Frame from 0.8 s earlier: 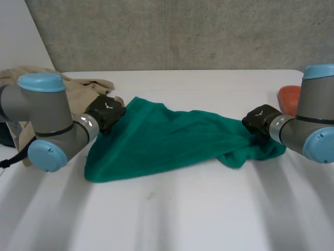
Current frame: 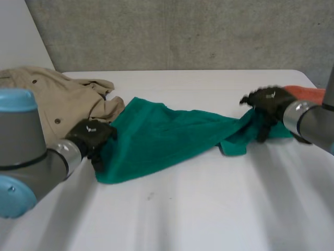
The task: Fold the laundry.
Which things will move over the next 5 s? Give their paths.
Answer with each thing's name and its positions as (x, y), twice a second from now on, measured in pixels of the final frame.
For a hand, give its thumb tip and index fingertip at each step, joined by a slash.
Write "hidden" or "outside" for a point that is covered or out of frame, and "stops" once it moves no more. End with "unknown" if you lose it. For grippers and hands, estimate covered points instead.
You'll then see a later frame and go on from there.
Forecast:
green towel: (181, 136) (184, 122) (187, 108) (190, 107) (192, 88) (194, 77) (195, 129) (196, 131) (196, 130) (197, 129) (204, 155)
left robot hand: (101, 169)/(114, 141) (82, 135)/(92, 111) (64, 101)/(70, 82) (68, 81)/(72, 65) (92, 72)/(96, 59) (103, 98)/(107, 83) (106, 162)/(114, 140) (99, 166)/(110, 140) (106, 167)/(117, 145) (107, 164)/(118, 145) (99, 180)/(113, 161)
right robot hand: (260, 141)/(241, 102) (283, 121)/(266, 92) (306, 101)/(292, 81) (311, 90)/(299, 76) (301, 75)/(291, 59) (298, 90)/(289, 73) (284, 158)/(269, 135) (284, 164)/(268, 138) (284, 155)/(274, 137) (287, 151)/(276, 135) (306, 166)/(288, 151)

